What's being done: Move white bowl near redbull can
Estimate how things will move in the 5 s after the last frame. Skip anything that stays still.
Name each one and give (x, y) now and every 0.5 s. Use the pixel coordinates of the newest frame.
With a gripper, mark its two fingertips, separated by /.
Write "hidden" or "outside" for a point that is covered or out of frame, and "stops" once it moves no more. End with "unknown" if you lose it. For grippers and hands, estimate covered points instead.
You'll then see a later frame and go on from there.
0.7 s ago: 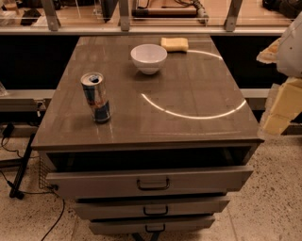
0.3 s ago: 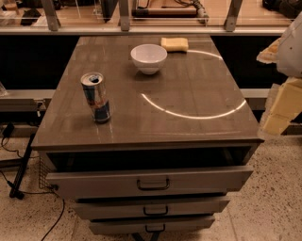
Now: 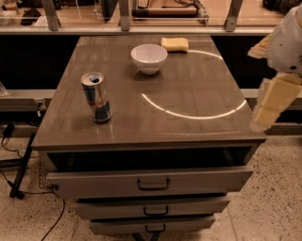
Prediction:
white bowl: (149, 58) (149, 58) (149, 58) (149, 58) (149, 59) (149, 59) (148, 69) (147, 84) (146, 100) (139, 109) (134, 113)
robot gripper: (256, 128)/(249, 54) (222, 104)/(217, 38) (187, 92)/(184, 35) (161, 86)/(161, 39) (154, 80)/(155, 49) (148, 74)/(150, 60) (147, 83)/(149, 73) (148, 100)/(149, 88) (150, 116)/(150, 103) (145, 128)/(143, 113) (141, 134)/(138, 120)

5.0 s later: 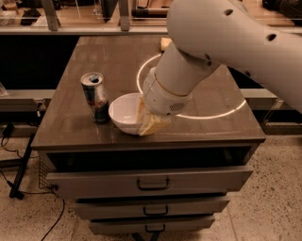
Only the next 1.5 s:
robot gripper: (141, 134)/(138, 120) (147, 149)/(132, 109) (168, 133)/(152, 77) (195, 101)/(186, 35)

